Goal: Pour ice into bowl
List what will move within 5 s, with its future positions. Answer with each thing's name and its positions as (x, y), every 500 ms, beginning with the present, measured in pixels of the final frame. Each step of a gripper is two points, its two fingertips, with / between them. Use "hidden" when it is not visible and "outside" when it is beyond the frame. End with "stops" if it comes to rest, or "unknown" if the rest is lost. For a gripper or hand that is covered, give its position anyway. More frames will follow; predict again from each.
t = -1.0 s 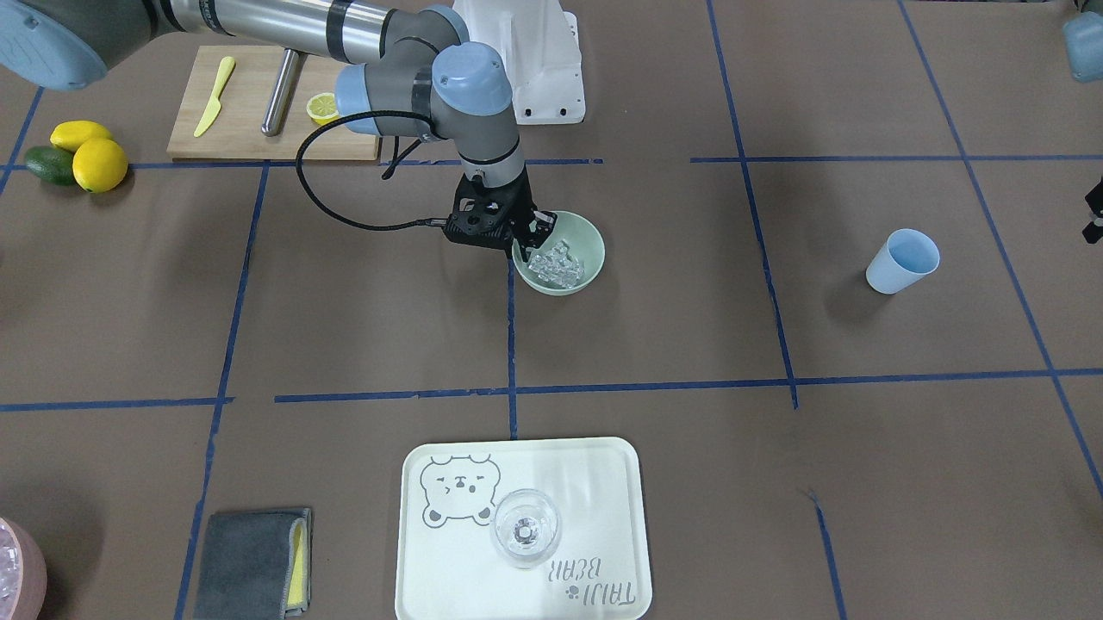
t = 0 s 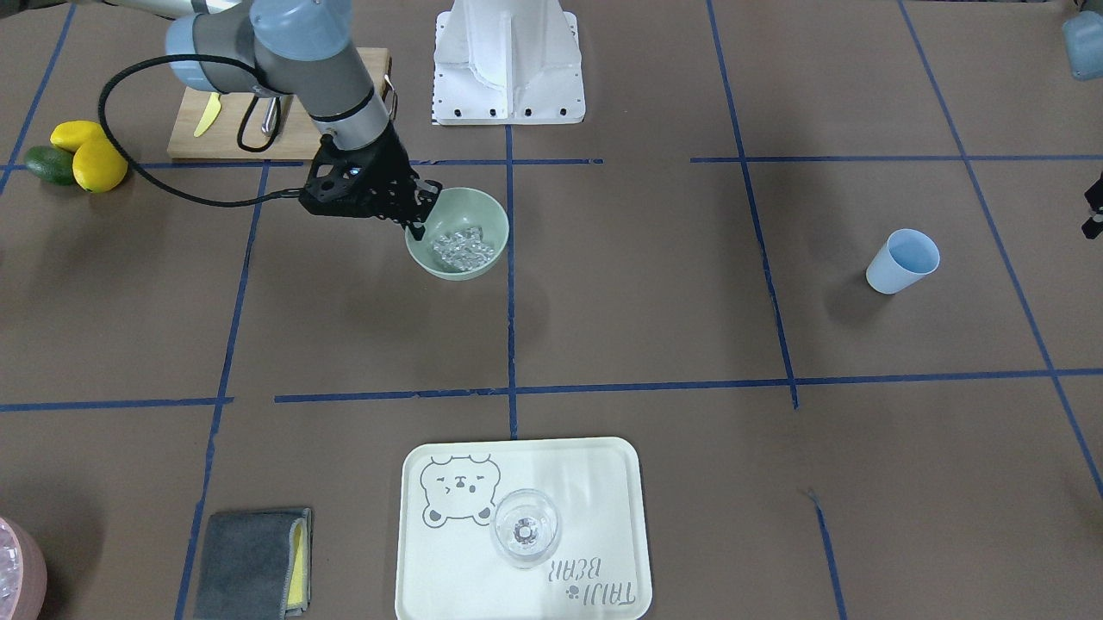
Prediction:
green bowl with ice: (457, 234) (291, 249) (184, 252) (149, 252) (151, 258) (153, 263) stops
robot's right gripper: (420, 237)/(417, 236) (260, 256)/(257, 256) (136, 266)/(134, 266) (117, 261)/(115, 262) (121, 270)/(119, 271) (124, 275)/(122, 275) (125, 278)/(122, 278) (140, 274)/(110, 276) (107, 264)/(54, 269) (6, 266)/outside outside

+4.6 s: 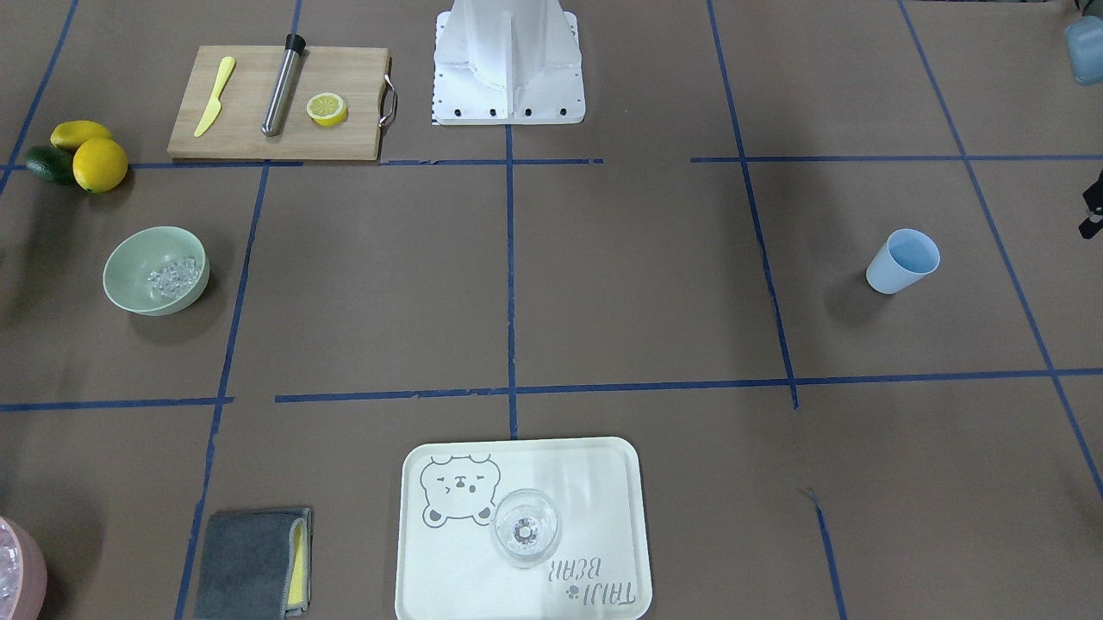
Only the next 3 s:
robot's left gripper: outside/(1088, 235) outside outside outside stops

